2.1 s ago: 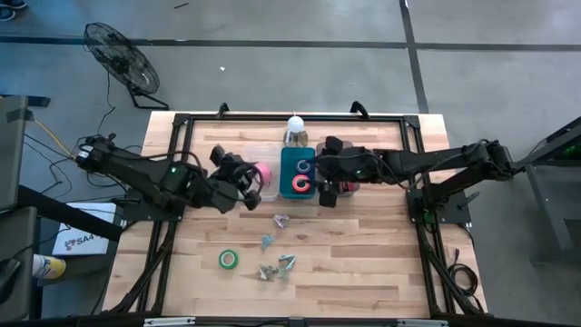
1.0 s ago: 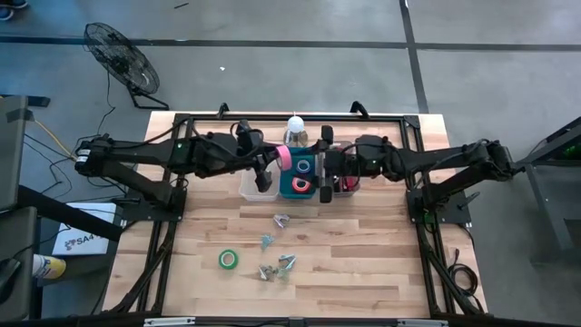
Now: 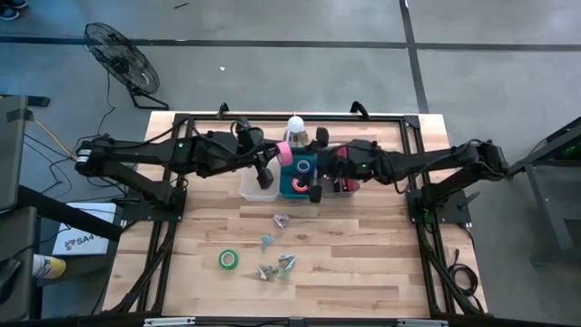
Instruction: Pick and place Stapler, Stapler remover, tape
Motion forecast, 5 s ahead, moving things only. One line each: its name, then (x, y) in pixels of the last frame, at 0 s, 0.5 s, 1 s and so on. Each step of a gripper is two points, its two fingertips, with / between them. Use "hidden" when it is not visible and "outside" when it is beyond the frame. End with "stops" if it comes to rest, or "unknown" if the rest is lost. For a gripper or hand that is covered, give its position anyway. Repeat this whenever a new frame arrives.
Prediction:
pink tape roll: (283, 153) (282, 158) (282, 155) (282, 155) (283, 156) (283, 157) (284, 160) (286, 162) (287, 160) (291, 153) (303, 141)
robot's left gripper: (284, 144)/(285, 147) (283, 145)/(284, 147) (281, 142)/(283, 145) (282, 144)/(284, 146) (284, 145)/(285, 148) (284, 146)/(285, 149) (284, 147)/(285, 150) (284, 145)/(287, 155) (282, 149)/(286, 165) (266, 146)/(270, 161) (249, 137)/(255, 151)
robot's right gripper: (283, 172)/(286, 154) (284, 179)/(284, 160) (286, 168)/(289, 150) (292, 175)/(293, 157) (289, 178)/(289, 159) (282, 182)/(281, 163) (282, 175)/(281, 169) (282, 175)/(282, 172) (283, 170)/(283, 168) (285, 165)/(285, 163) (298, 148)/(299, 146)

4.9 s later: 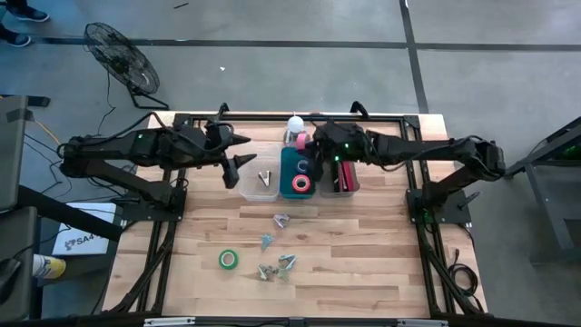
robot's right gripper: (296, 151)/(297, 150) (302, 147)/(303, 146) (300, 160)/(301, 159) (299, 169)/(300, 168) stops

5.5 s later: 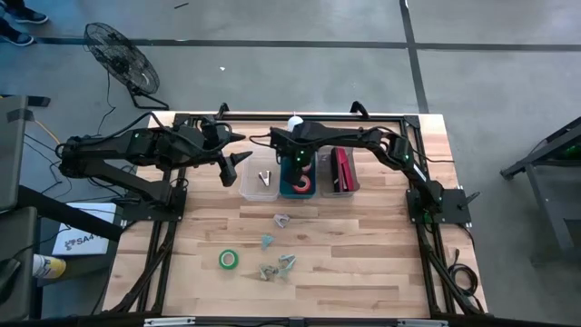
robot's left gripper: (246, 137)/(252, 151) (246, 137)/(252, 152) (243, 140)/(249, 155) (230, 143)/(237, 157) (223, 156)/(230, 168) (219, 189)/(226, 199) (219, 210)/(226, 220) (213, 226)/(220, 235) (218, 245)/(225, 254) (218, 249)/(226, 258) (219, 251)/(227, 259)
robot's right gripper: (296, 173)/(301, 164) (295, 169)/(301, 160) (294, 161)/(299, 152) (298, 162)/(303, 152) (296, 163)/(300, 154) (297, 160)/(300, 151) (305, 158)/(307, 148) (310, 174)/(312, 164) (318, 176)/(321, 166) (325, 180)/(327, 165) (328, 182)/(330, 167)

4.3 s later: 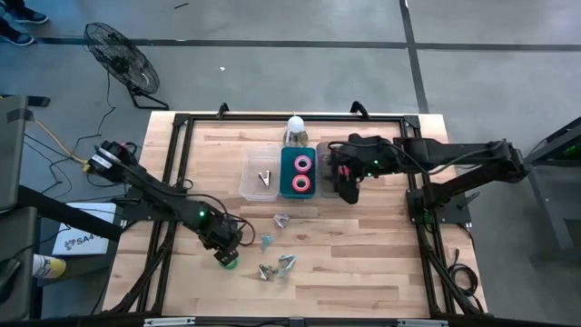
green tape roll: (228, 259) (228, 259) hidden hidden (265, 213) (285, 163) (300, 155) (305, 153) (309, 152) stops
robot's left gripper: (216, 247)/(224, 256) (220, 251)/(228, 259) (219, 252)/(223, 256) (227, 251)/(228, 252) (260, 207)/(261, 209) (280, 153)/(282, 155) (296, 143)/(298, 145) (301, 140)/(302, 143) (307, 138)/(309, 141) (309, 140)/(310, 143) (309, 139)/(312, 146)
robot's right gripper: (324, 178)/(327, 165) (328, 182)/(330, 167) (328, 182)/(330, 167) (328, 182)/(330, 167) (327, 181)/(329, 167) (316, 182)/(315, 166) (309, 170)/(309, 152) (310, 178)/(307, 159) (310, 178)/(307, 159) (309, 170)/(308, 163) (309, 168)/(308, 165)

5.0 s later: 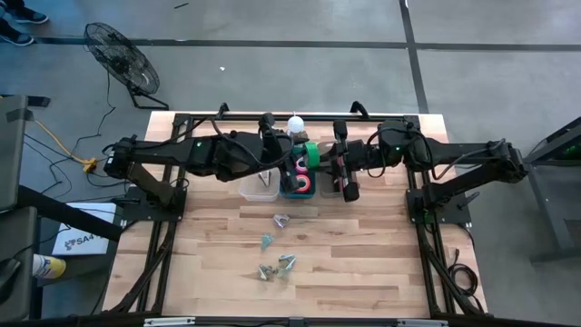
green tape roll: (311, 154) (312, 153) (312, 151) (315, 138) (309, 137) hidden hidden (281, 166) (276, 170) (286, 165) (290, 164)
robot's left gripper: (309, 139)/(312, 146) (308, 137)/(314, 155) (306, 136)/(313, 156) (294, 131)/(301, 151) (256, 121)/(266, 139) (234, 118)/(244, 135) (229, 119)/(238, 136) stops
robot's right gripper: (309, 168)/(308, 165) (308, 165)/(307, 161) (308, 159)/(308, 156) (309, 148)/(310, 145) (310, 141)/(311, 139) (297, 148)/(298, 146) (289, 164)/(290, 163) (279, 173)/(280, 172) (274, 175)/(274, 174) (280, 171)/(280, 170) (285, 171)/(286, 170)

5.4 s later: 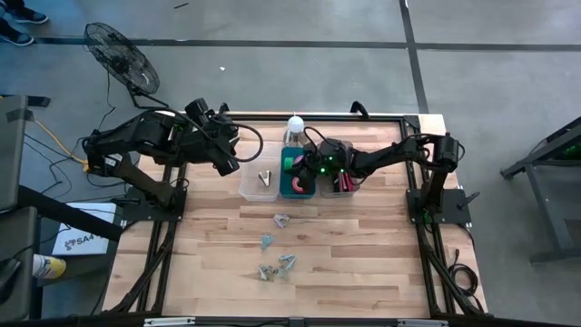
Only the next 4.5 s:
robot's right gripper: (285, 172)/(285, 170) (286, 173)/(287, 171) (286, 174)/(287, 172) (283, 174)/(285, 168) (282, 173)/(285, 167) (281, 174)/(285, 166) (282, 176)/(286, 166) (290, 171)/(296, 160) (294, 177)/(299, 167) (299, 202)/(301, 189)

